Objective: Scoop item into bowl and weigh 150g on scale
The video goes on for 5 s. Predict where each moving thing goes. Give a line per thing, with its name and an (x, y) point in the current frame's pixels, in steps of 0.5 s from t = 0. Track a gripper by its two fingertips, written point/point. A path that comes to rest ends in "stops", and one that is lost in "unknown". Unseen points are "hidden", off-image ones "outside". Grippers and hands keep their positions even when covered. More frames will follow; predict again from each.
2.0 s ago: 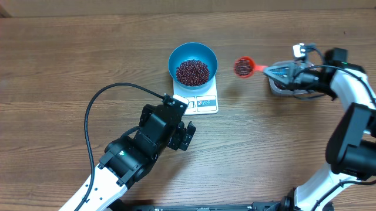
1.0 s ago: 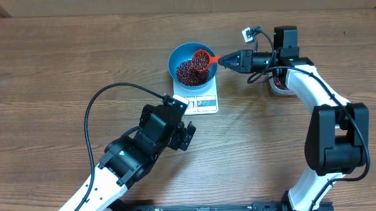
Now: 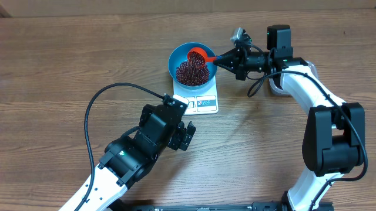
red measuring scoop: (201, 57) (200, 56) (201, 54) (202, 50) (202, 46) (243, 16) (276, 42) (309, 67) (301, 78) (297, 79) (294, 79)
robot's right gripper: (216, 60)/(216, 60) (216, 60)/(216, 60) (217, 58)/(217, 58) (217, 55)/(217, 55) (219, 50)/(219, 50) (266, 24)/(266, 24) (306, 43)/(306, 43) (315, 71)/(315, 71) (304, 79)/(304, 79) (302, 80)/(302, 80) (298, 81)/(298, 81)

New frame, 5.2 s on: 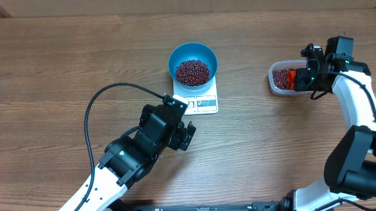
red measuring scoop: (293, 79) (289, 80) (286, 80) (287, 79) (290, 77) (292, 74) (287, 69) (258, 66) (229, 62) (208, 63) (204, 61)
robot's right gripper: (296, 82)/(296, 82) (287, 83)/(287, 83) (283, 82)/(283, 82) (285, 80)/(285, 80) (296, 78)/(296, 78) (307, 77)/(307, 77) (304, 71)/(304, 71) (291, 66)/(291, 66) (247, 61)/(247, 61) (220, 66)/(220, 66) (218, 60)/(218, 60)

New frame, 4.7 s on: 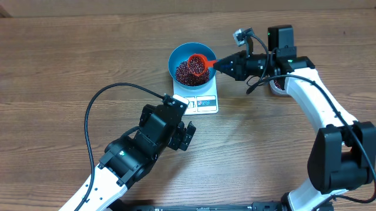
red measuring scoop: (201, 64) (206, 58) stops

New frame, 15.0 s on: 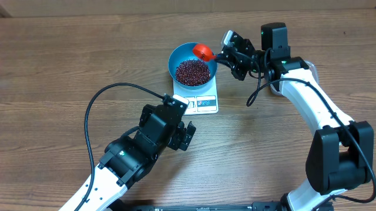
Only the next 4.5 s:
red measuring scoop: (204, 53) (205, 54) (205, 55) (205, 55) (207, 54) (238, 44) (282, 56) (309, 72) (306, 77) (302, 77)
robot's right gripper: (217, 58)/(217, 58) (217, 59)/(217, 59) (217, 59)/(217, 59) (217, 59)/(217, 59) (218, 58)/(218, 58) (252, 48)/(252, 48) (306, 59)/(306, 59) (320, 75)/(320, 75) (315, 78)/(315, 78) (309, 75)/(309, 75)

